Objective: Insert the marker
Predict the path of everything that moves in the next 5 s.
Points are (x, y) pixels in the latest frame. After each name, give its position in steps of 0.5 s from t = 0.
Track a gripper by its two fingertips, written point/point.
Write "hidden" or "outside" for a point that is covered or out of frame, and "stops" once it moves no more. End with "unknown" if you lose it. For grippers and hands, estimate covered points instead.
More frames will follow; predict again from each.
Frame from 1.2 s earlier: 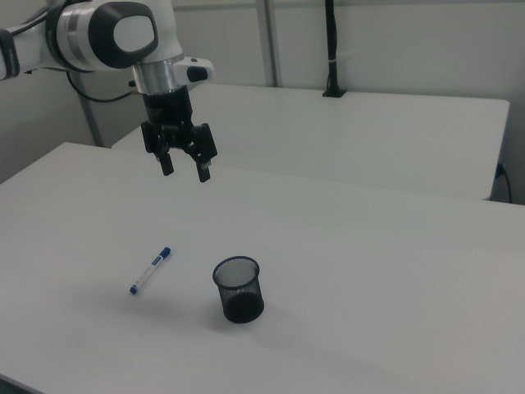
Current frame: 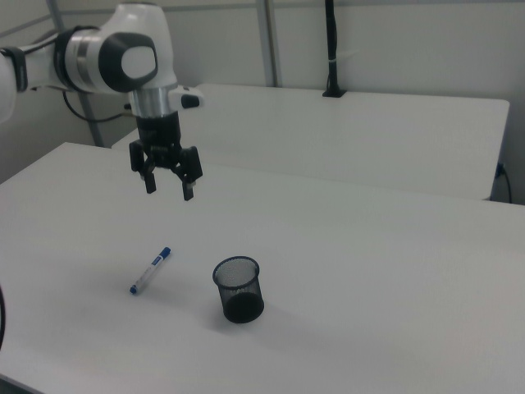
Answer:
blue and white marker: (151, 270) (151, 270) (152, 269) (152, 267) (153, 265) (177, 234) (204, 200) (222, 213) (234, 238) (238, 256) (242, 275)
gripper: (189, 200)/(154, 193) (178, 234)/(146, 230) (171, 252)/(143, 250) (173, 258)/(157, 257) (170, 254)/(165, 253) (185, 186)/(179, 185) (215, 159)/(209, 158) (242, 186)/(236, 184) (256, 212)/(250, 209) (260, 229)/(254, 226) (266, 234)/(246, 227)

